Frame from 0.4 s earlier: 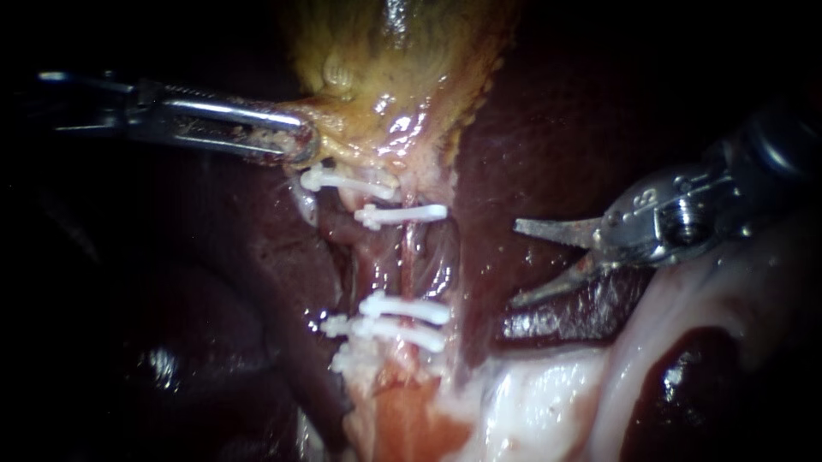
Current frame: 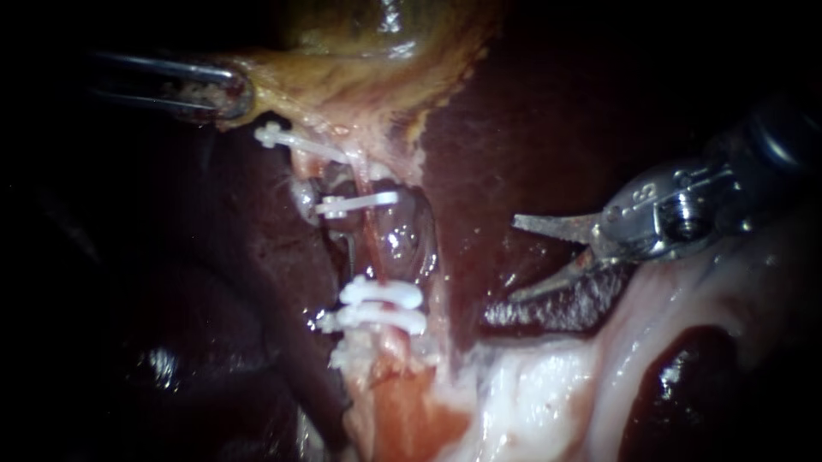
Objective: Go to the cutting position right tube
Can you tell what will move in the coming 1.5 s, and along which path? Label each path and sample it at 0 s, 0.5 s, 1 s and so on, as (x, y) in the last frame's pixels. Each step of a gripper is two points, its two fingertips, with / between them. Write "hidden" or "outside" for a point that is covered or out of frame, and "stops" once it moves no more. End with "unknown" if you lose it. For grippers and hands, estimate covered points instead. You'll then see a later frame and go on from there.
right gripper: (515, 221)/(507, 298) (450, 200)/(441, 276) (360, 208)/(345, 272) (315, 210)/(293, 262)

